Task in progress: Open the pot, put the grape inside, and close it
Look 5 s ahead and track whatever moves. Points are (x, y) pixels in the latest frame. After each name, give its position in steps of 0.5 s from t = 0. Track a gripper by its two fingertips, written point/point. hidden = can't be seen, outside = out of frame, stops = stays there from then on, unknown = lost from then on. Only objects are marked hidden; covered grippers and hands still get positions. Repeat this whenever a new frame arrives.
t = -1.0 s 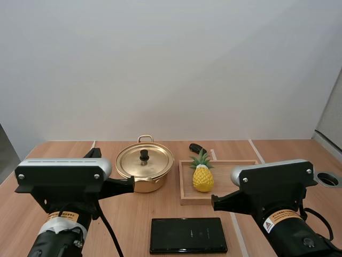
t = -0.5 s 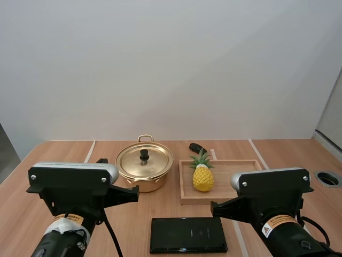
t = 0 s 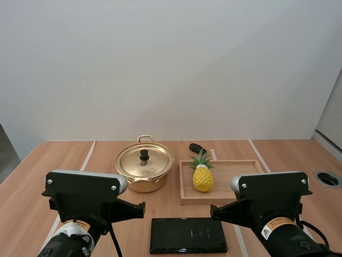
robot's left gripper: (114, 181)/(114, 181) (117, 181)/(117, 181) (116, 181)/(116, 181) (106, 182)/(106, 182) stops

